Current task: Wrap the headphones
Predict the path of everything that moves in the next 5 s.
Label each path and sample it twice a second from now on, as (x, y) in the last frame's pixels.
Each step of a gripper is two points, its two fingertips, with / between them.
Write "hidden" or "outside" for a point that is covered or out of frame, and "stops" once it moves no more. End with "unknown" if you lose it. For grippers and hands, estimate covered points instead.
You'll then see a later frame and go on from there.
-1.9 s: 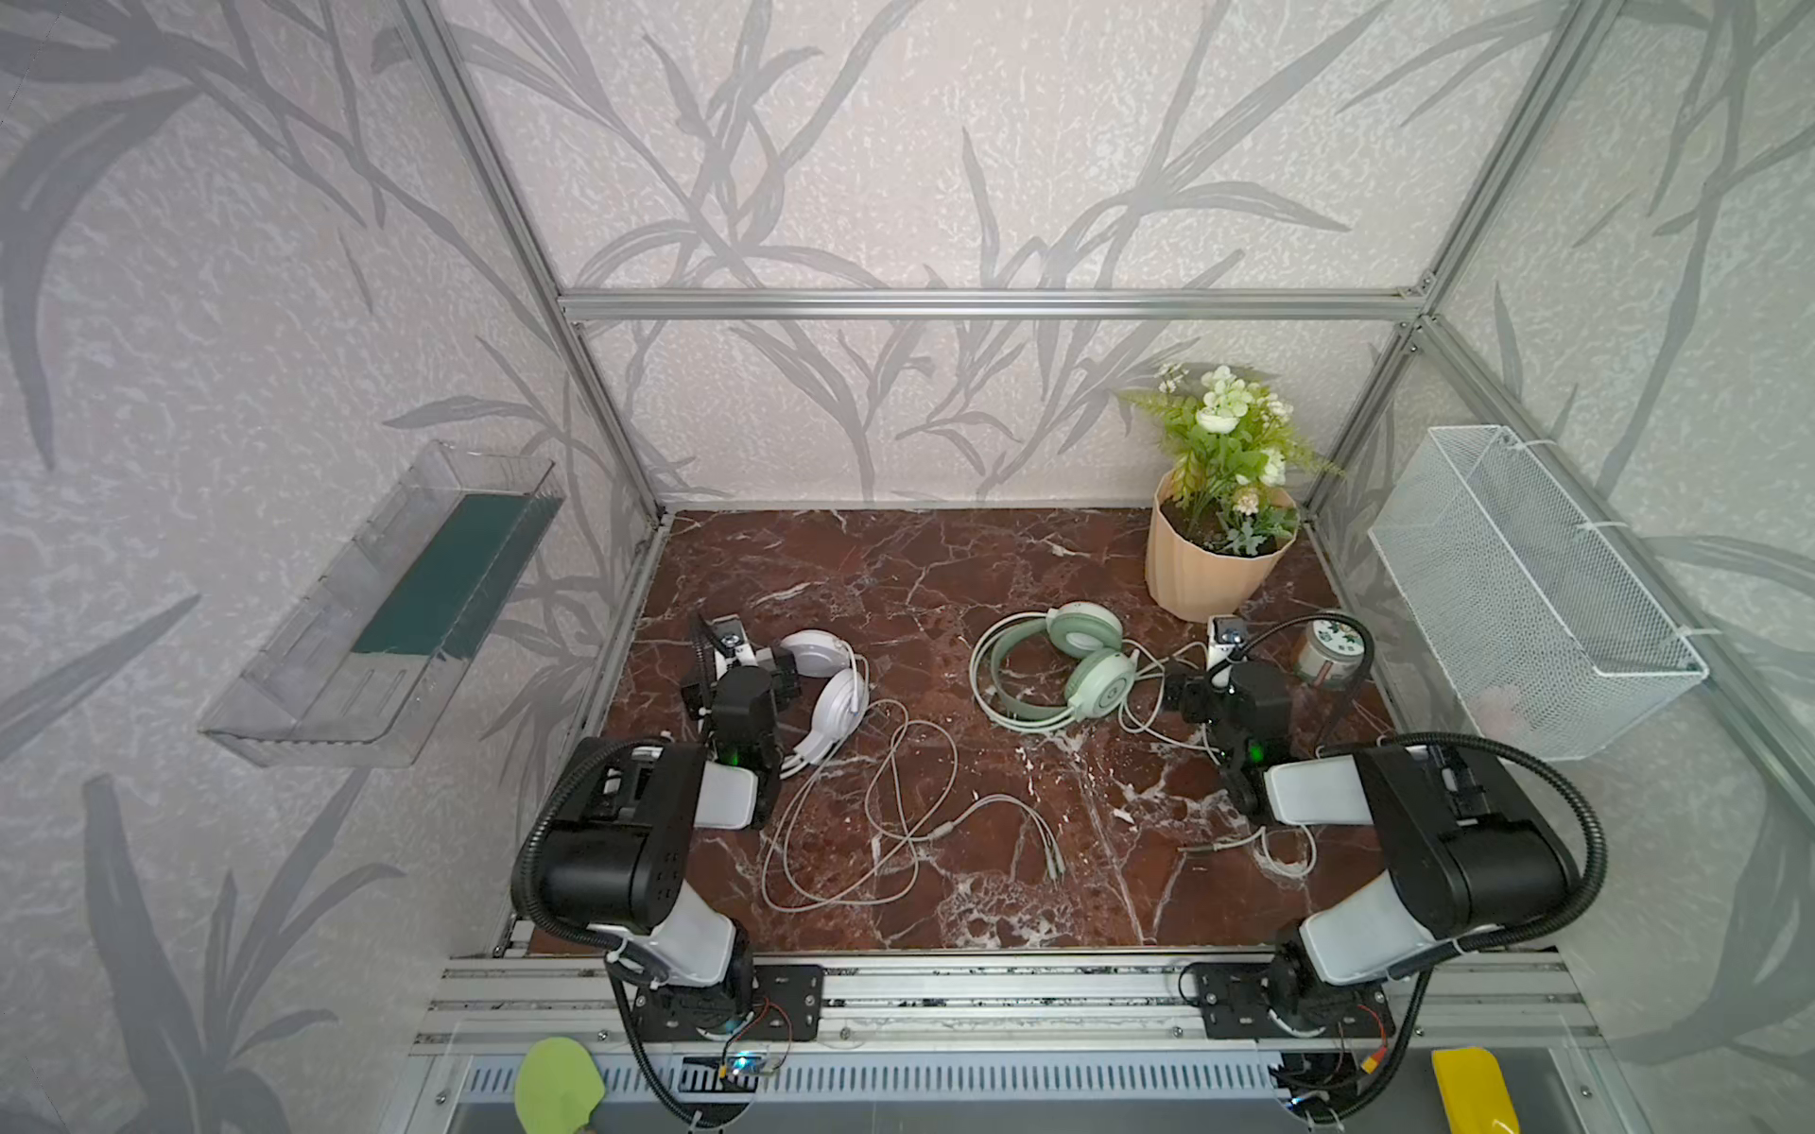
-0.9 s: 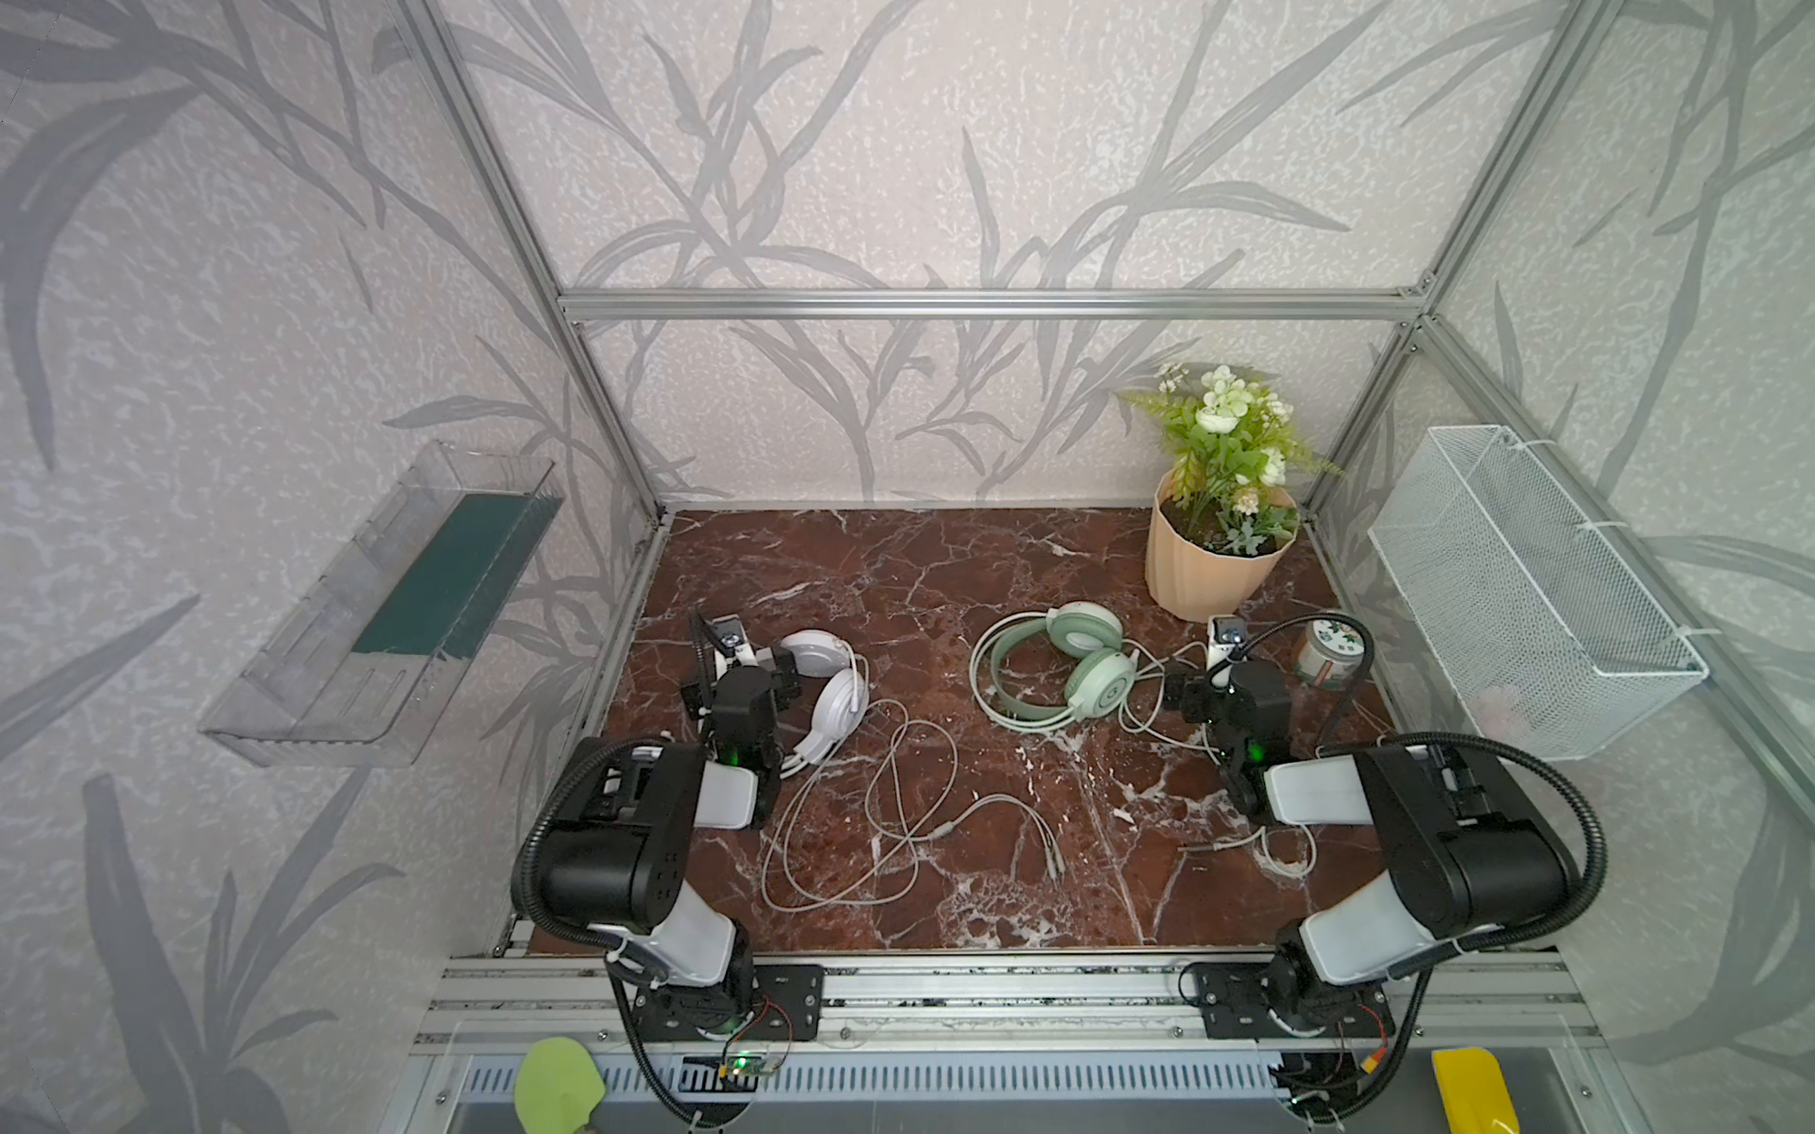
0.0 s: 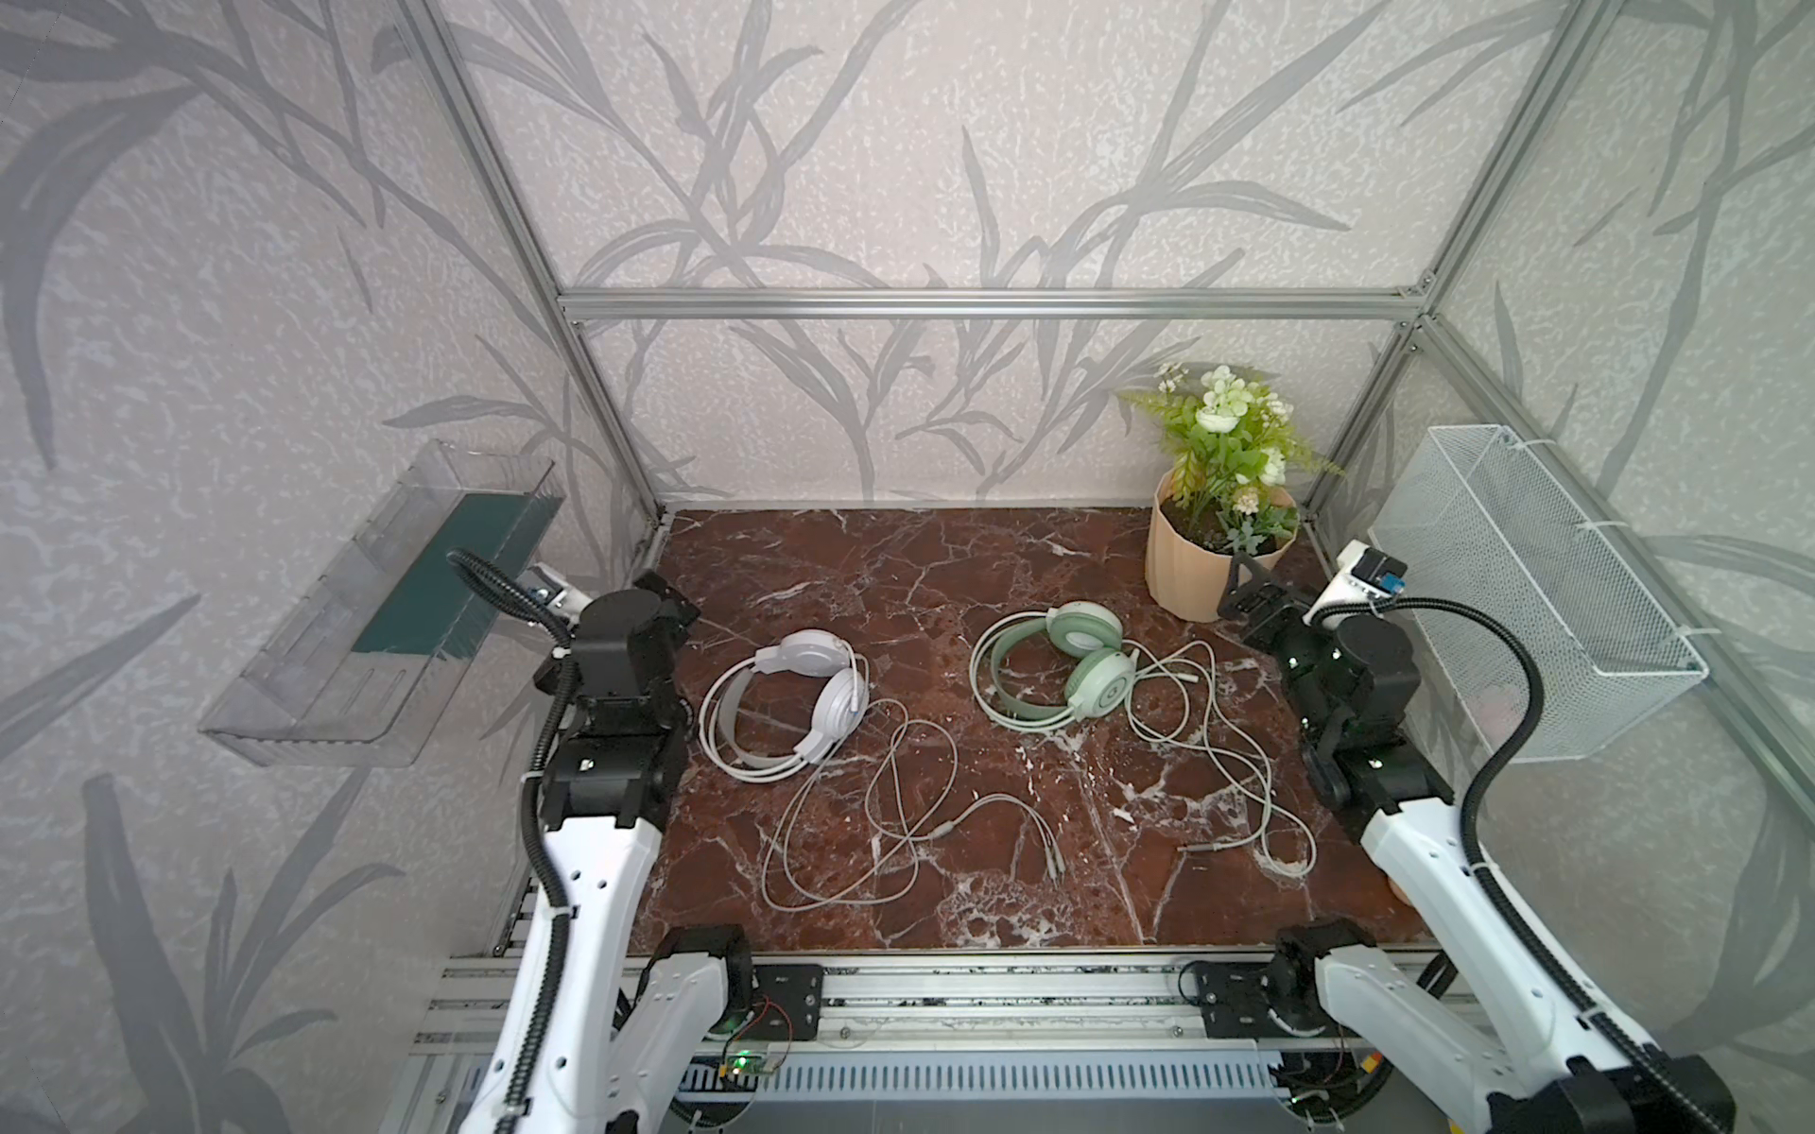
white headphones with cable: (791, 703) (791, 703) (791, 703) (791, 703) (793, 701) (783, 675) (785, 638) (789, 586) (819, 538) (826, 520) (828, 539)
left gripper: (649, 573)/(698, 612) (678, 750)/(717, 702) (699, 765)/(741, 706) (719, 742)/(753, 694) (732, 721)/(750, 692) (735, 700)/(743, 686) (719, 677)/(727, 663) (711, 644)/(720, 629) (736, 617)/(744, 601) stops
right gripper: (1219, 604)/(1253, 558) (1191, 635)/(1206, 594) (1167, 675)/(1183, 637) (1129, 704)/(1125, 651) (1095, 720)/(1085, 661) (1086, 723)/(1075, 663) (1074, 734)/(1057, 672) (1037, 744)/(1014, 685) (961, 751)/(964, 710) (897, 773)/(922, 722) (927, 768)/(964, 720)

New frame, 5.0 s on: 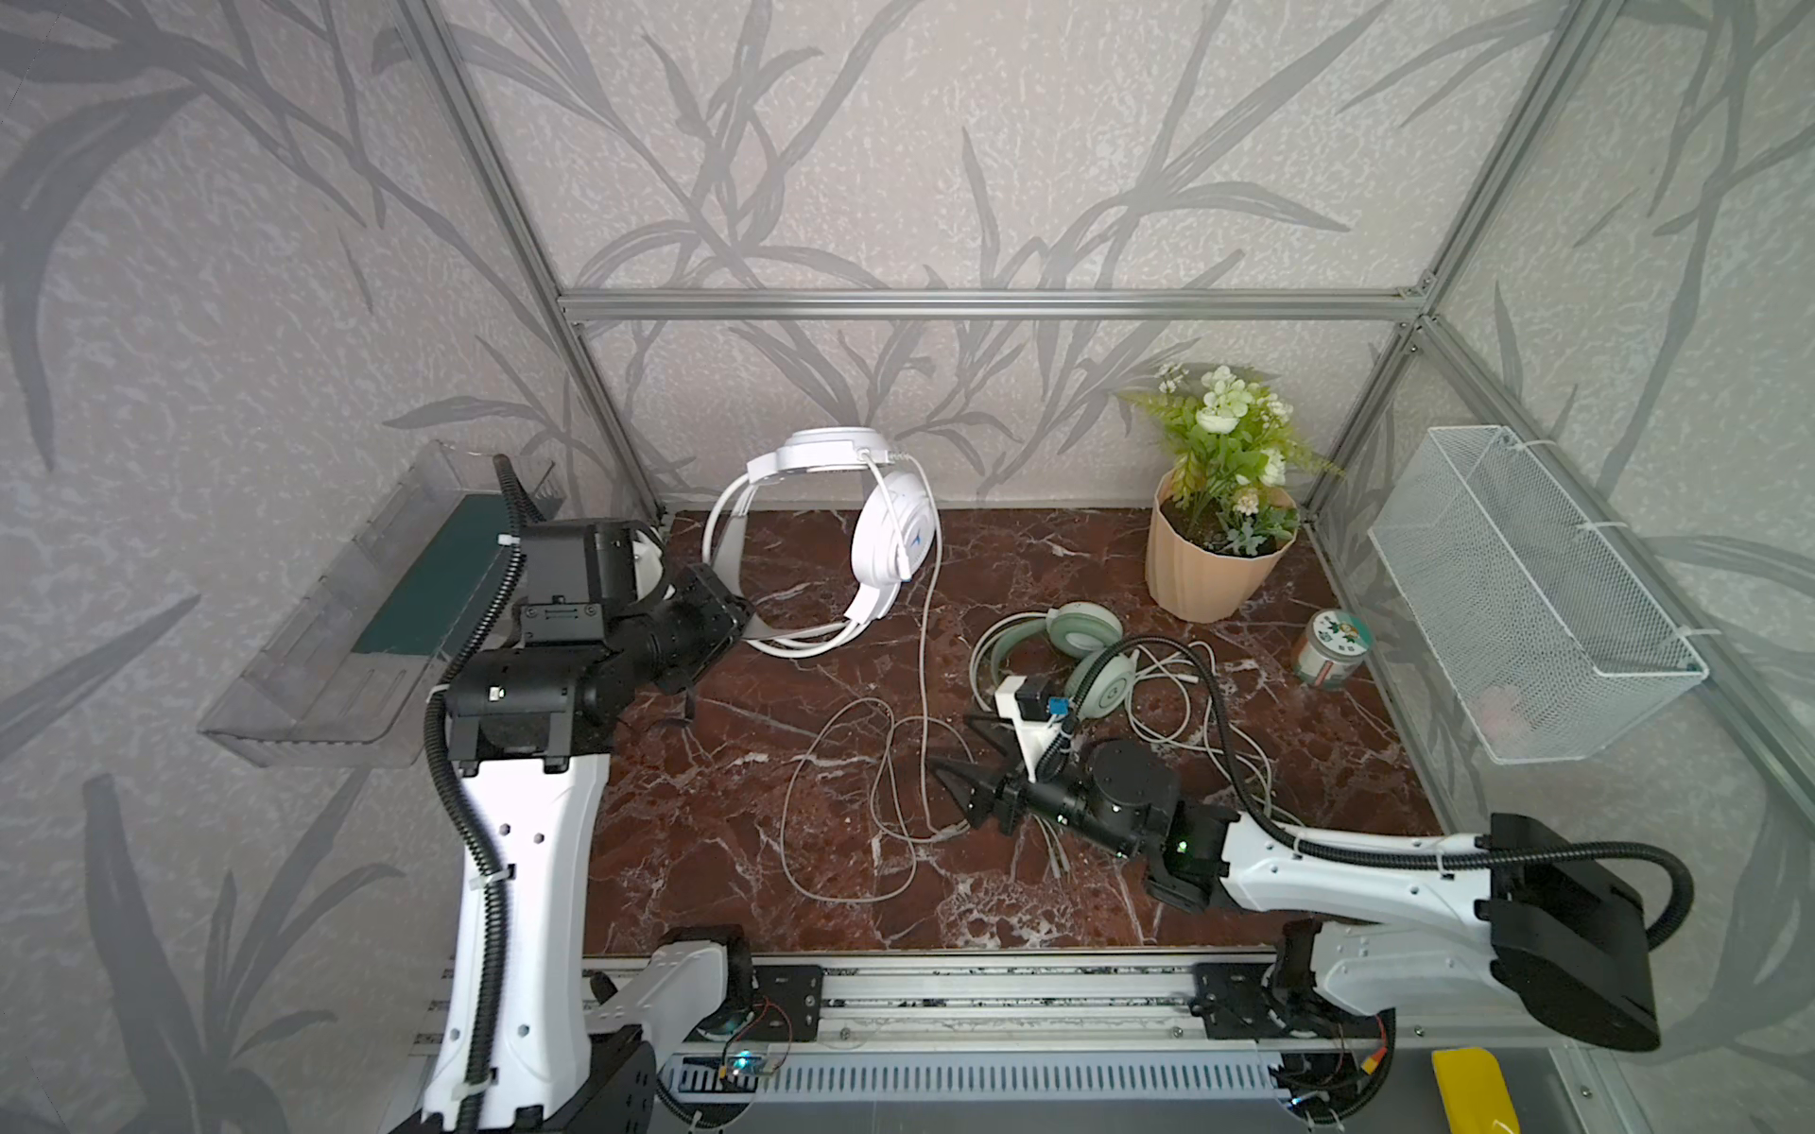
white headphones with cable: (828, 539) (828, 547) (828, 547) (828, 549) (828, 550) (831, 561) (868, 652) (856, 689) (866, 707) (876, 726) (899, 765)
left gripper: (737, 624)/(746, 607) (737, 632)/(746, 615) (737, 632)/(746, 615) (737, 632)/(746, 615) (737, 632)/(746, 615) (737, 641)/(746, 624) (777, 678)/(777, 658) (780, 700)/(783, 680) (789, 714)/(793, 696) (797, 729)/(802, 711) (818, 758)/(825, 741)
right gripper: (927, 768)/(964, 720) (910, 791)/(936, 757) (907, 794)/(930, 763) (900, 815)/(928, 782) (882, 822)/(905, 799) (910, 799)/(919, 791) (1052, 720)/(1063, 712) (1086, 723)/(1095, 714) (1046, 777)/(1054, 769) (1005, 832)/(1014, 823) (944, 784)/(950, 774)

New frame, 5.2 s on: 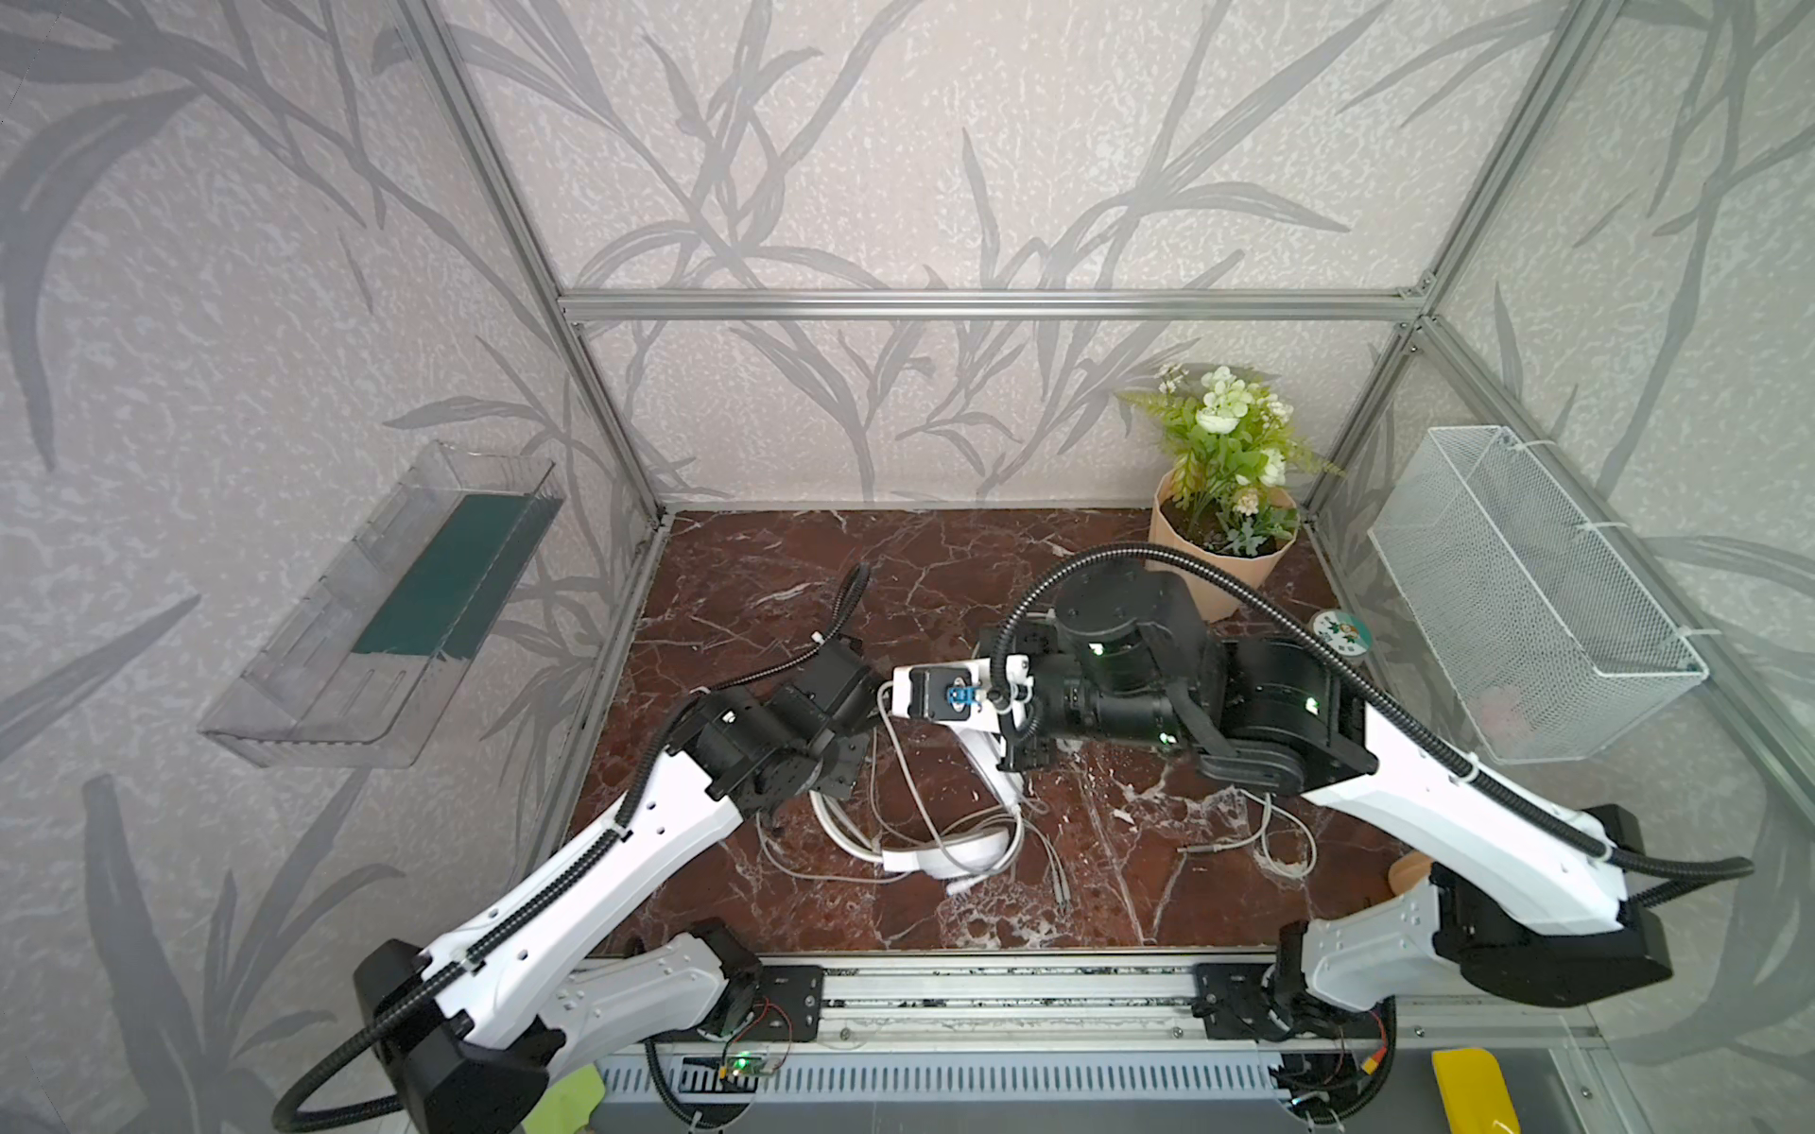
white headphones with cable: (916, 794) (922, 828) (939, 845) (959, 833) (961, 792) (964, 751) (927, 689) (915, 651) (902, 607) (863, 541) (857, 576)
left gripper: (834, 780)/(842, 763) (834, 807)/(845, 787) (834, 816)/(845, 797) (845, 799)/(854, 777) (842, 771)/(848, 747) (839, 743)/(842, 717) (789, 704)/(792, 679) (784, 680)/(783, 655) (786, 644)/(783, 619) (775, 590)/(770, 568) (781, 612)/(778, 593)
right gripper: (907, 703)/(910, 692) (948, 596)/(951, 585) (939, 573)/(944, 564) (933, 573)/(939, 564) (944, 594)/(950, 585) (956, 615)/(961, 607) (968, 649)/(974, 641) (943, 689)/(948, 681) (951, 726)/(957, 717) (920, 785)/(925, 777) (930, 817)/(936, 809)

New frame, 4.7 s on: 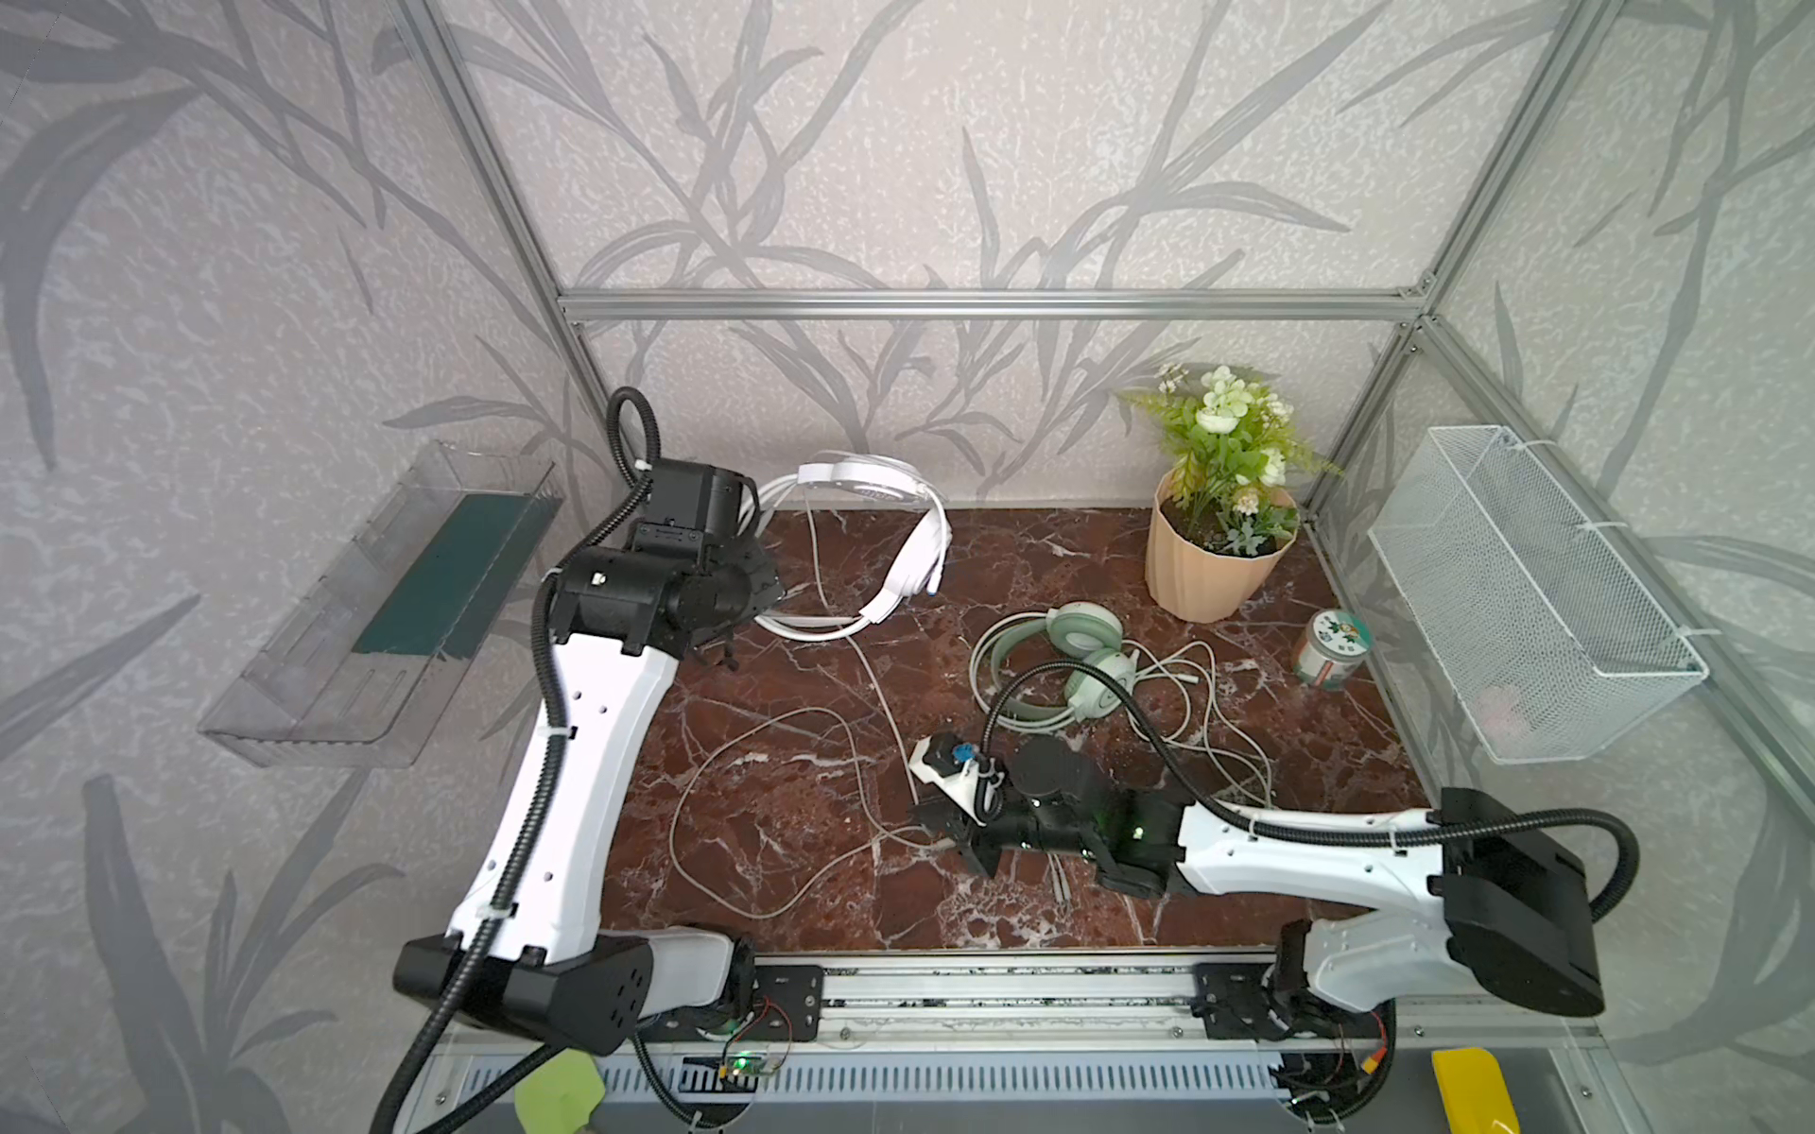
white headphones with cable: (848, 544) (864, 598) (886, 661) (889, 708) (889, 721) (896, 732) (903, 746) (905, 750) (903, 754) (895, 757) (889, 759)
left gripper: (771, 590)/(766, 570) (787, 627)/(786, 609) (809, 671)/(814, 654) (810, 714)/(816, 697) (807, 729)/(813, 710) (812, 736)/(818, 716) (817, 741)/(822, 721) (813, 743)/(817, 723) (808, 744)/(810, 725) stops
right gripper: (916, 814)/(922, 805) (940, 820)/(945, 811) (943, 810)/(948, 802) (930, 722)/(936, 714) (914, 656)/(920, 647) (914, 611)/(920, 602) (924, 576)/(929, 568) (972, 542)/(977, 534) (988, 515)/(993, 506) (955, 544)/(961, 536) (952, 601)/(955, 593)

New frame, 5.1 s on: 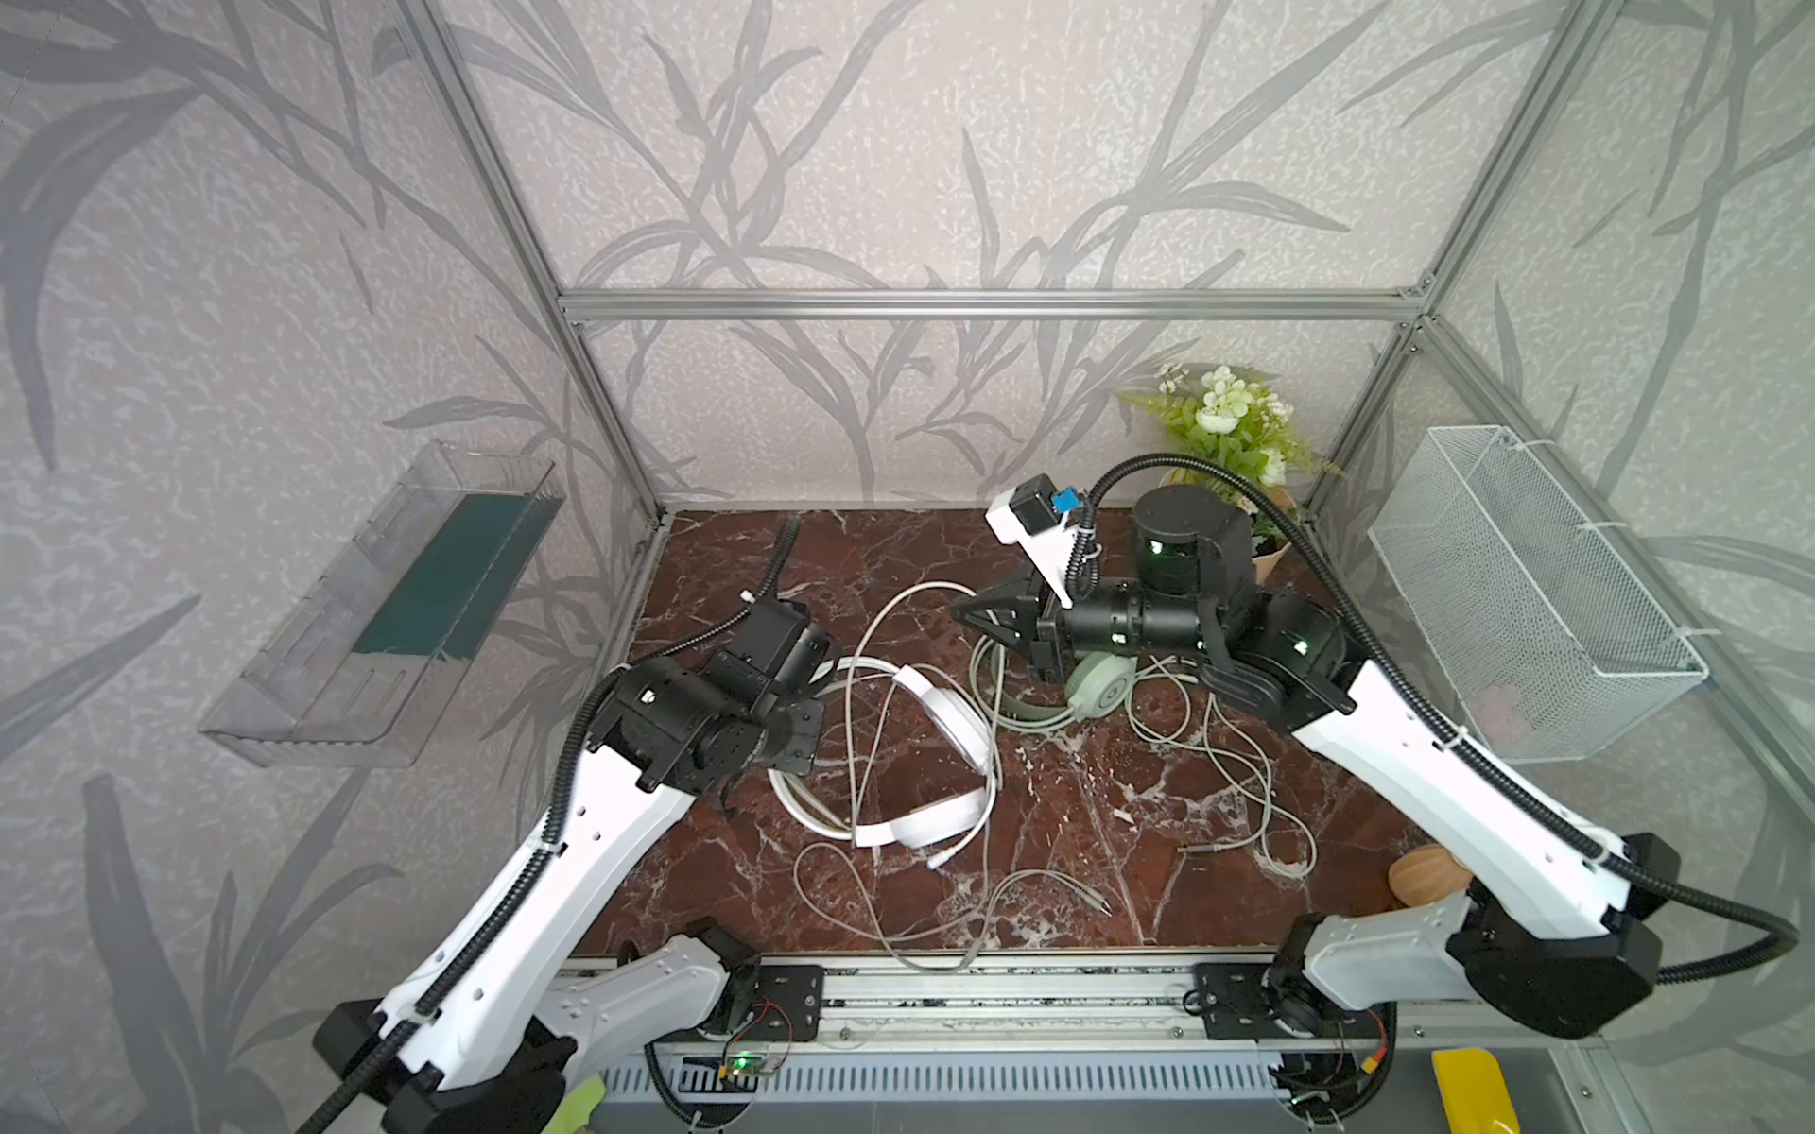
right gripper: (953, 612)/(956, 604) (1029, 567)/(1032, 558) (958, 667)/(961, 659) (890, 721)/(892, 713) (841, 714)/(846, 706) (817, 730)/(822, 722) (899, 656)/(905, 647) (990, 594)/(995, 586) (923, 659)/(928, 650) (817, 732)/(820, 724) (871, 732)/(874, 723)

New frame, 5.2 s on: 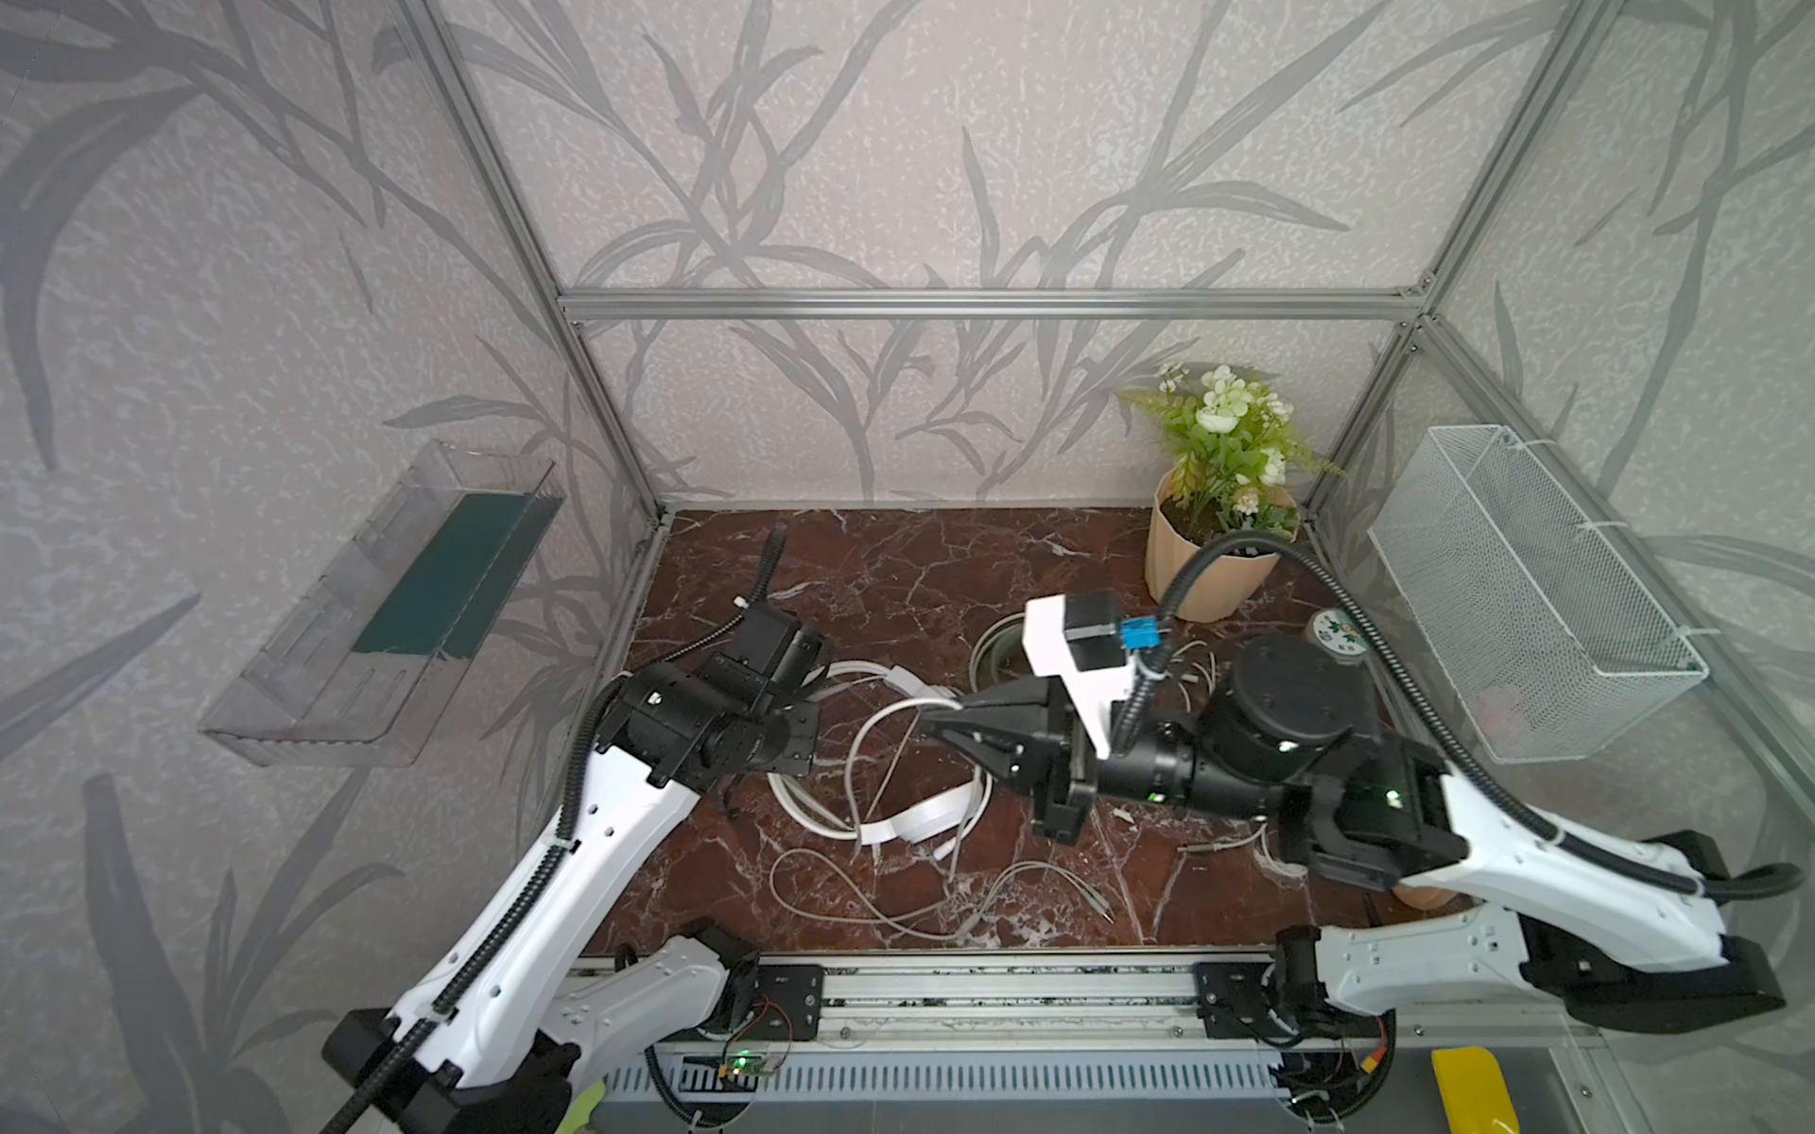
white headphones with cable: (885, 760) (890, 768) (920, 782) (942, 774) (947, 754) (964, 714) (964, 695) (919, 664) (916, 664) (903, 655) (897, 657)
left gripper: (791, 748)/(797, 729) (791, 757)/(797, 737) (818, 768)/(823, 748) (833, 761)/(838, 740) (828, 748)/(831, 726) (842, 720)/(842, 695) (842, 703)/(842, 678) (811, 696)/(808, 671) stops
right gripper: (922, 723)/(925, 714) (1063, 553)/(1069, 544) (1020, 481)/(1026, 473) (985, 472)/(990, 464) (995, 507)/(1001, 499) (981, 556)/(987, 547) (1010, 590)/(1015, 578) (1032, 644)/(1035, 607) (1014, 716)/(1026, 683) (996, 732)/(999, 701) (984, 722)/(989, 693)

